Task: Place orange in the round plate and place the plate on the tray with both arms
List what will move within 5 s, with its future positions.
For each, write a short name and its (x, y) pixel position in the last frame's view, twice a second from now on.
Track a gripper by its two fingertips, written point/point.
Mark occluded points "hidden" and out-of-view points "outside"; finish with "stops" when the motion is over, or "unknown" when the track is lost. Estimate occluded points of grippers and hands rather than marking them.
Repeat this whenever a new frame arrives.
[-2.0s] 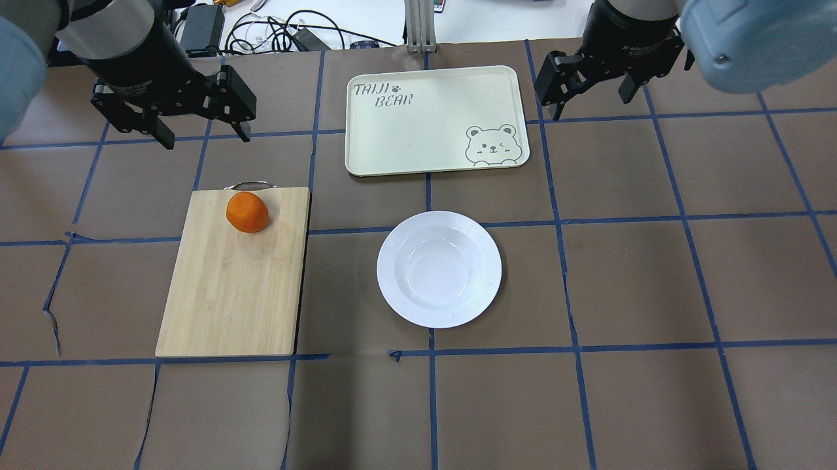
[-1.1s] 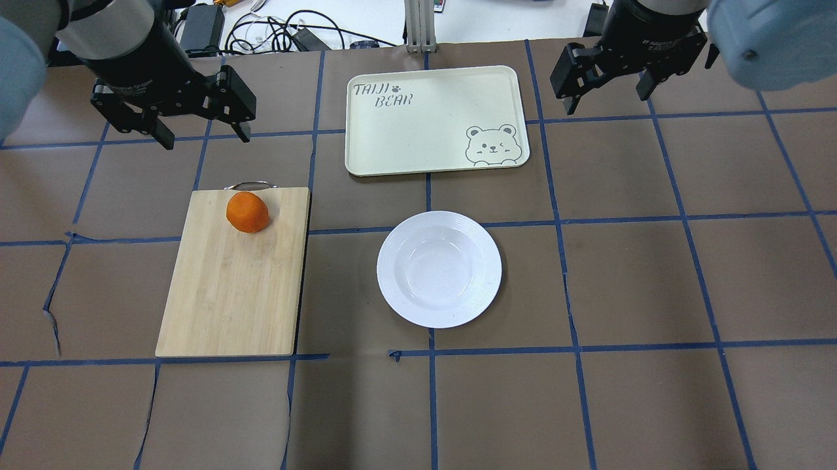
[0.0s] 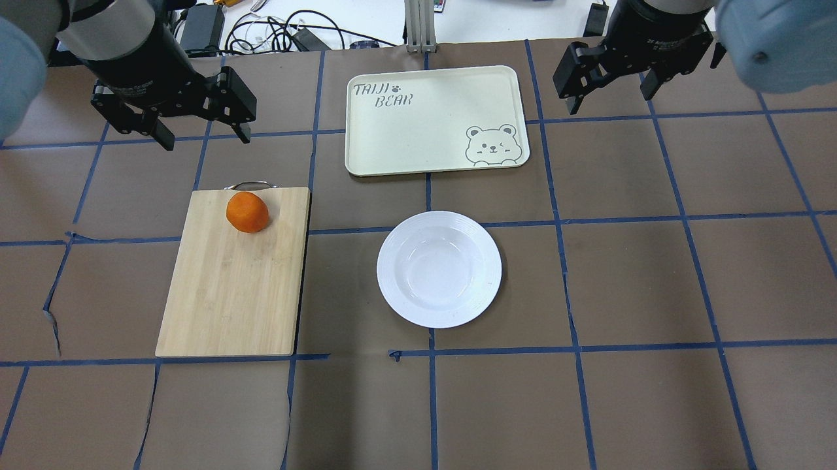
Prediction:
orange: (247, 211) (247, 211) (247, 211) (247, 211) (247, 211) (249, 212) (252, 213) (285, 216) (350, 233) (412, 255) (419, 260)
robot's left gripper: (174, 146)/(244, 139) (175, 147)/(245, 140) (172, 160)/(238, 160) (179, 192)/(236, 192) (207, 203)/(256, 203) (229, 207)/(273, 206) (238, 213)/(272, 212) (262, 214)/(297, 211) (339, 235)/(376, 229) (399, 261)/(435, 251) (413, 268)/(448, 254)
robot's right gripper: (573, 108)/(641, 96) (571, 108)/(640, 96) (570, 109)/(639, 97) (567, 110)/(635, 98) (567, 111)/(634, 99) (567, 108)/(634, 95) (567, 107)/(634, 95) (569, 99)/(637, 86) (551, 105)/(617, 95) (563, 76)/(629, 70) (577, 81)/(642, 78)

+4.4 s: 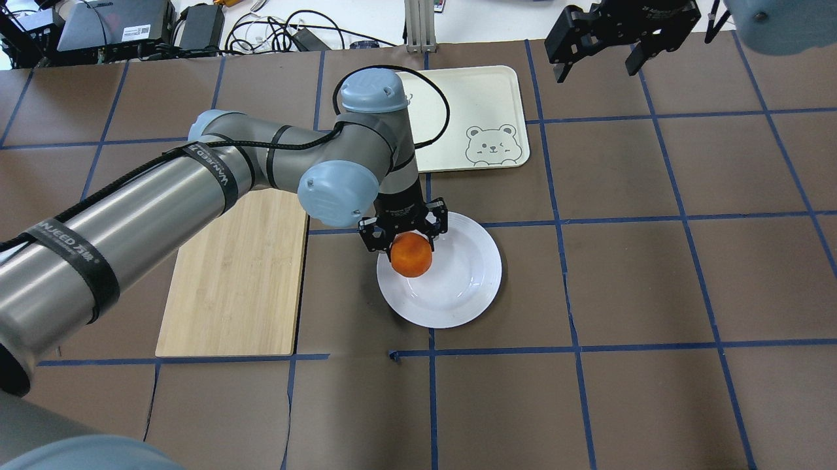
orange: (411, 255) (418, 260) (425, 265) (432, 269) (432, 269) (430, 269) (428, 269) (428, 269) (428, 269) (416, 262) (425, 234)
white round plate: (439, 269) (439, 269) (439, 269) (439, 269) (439, 269) (438, 269) (435, 269) (435, 269) (435, 269) (425, 263) (435, 236)
robot's left gripper: (394, 257)/(430, 247) (413, 271)/(447, 258) (390, 228)/(436, 210) (308, 180)/(362, 166) (247, 151)/(311, 138) (233, 156)/(300, 140) (224, 149)/(294, 134) (218, 158)/(289, 144) stops
robot's right gripper: (560, 77)/(626, 71) (574, 78)/(640, 75) (558, 122)/(615, 127) (506, 197)/(554, 208) (471, 247)/(514, 259) (462, 249)/(501, 266) (453, 254)/(492, 272) (453, 261)/(491, 279) (453, 266)/(488, 282) (462, 272)/(472, 276) (471, 246)/(474, 248)

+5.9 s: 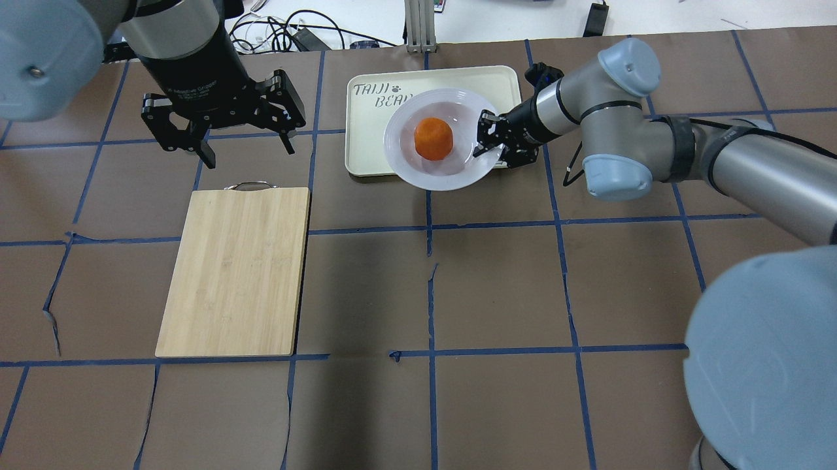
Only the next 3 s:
orange: (433, 138) (432, 114) (425, 113) stops
white round plate: (443, 138) (441, 116) (435, 113) stops
robot's right gripper: (476, 152)/(479, 153) (471, 125)/(473, 127) (468, 117)/(477, 125) (478, 94)/(510, 113) (519, 94)/(564, 102) (559, 108)/(617, 107) (572, 123)/(635, 117)

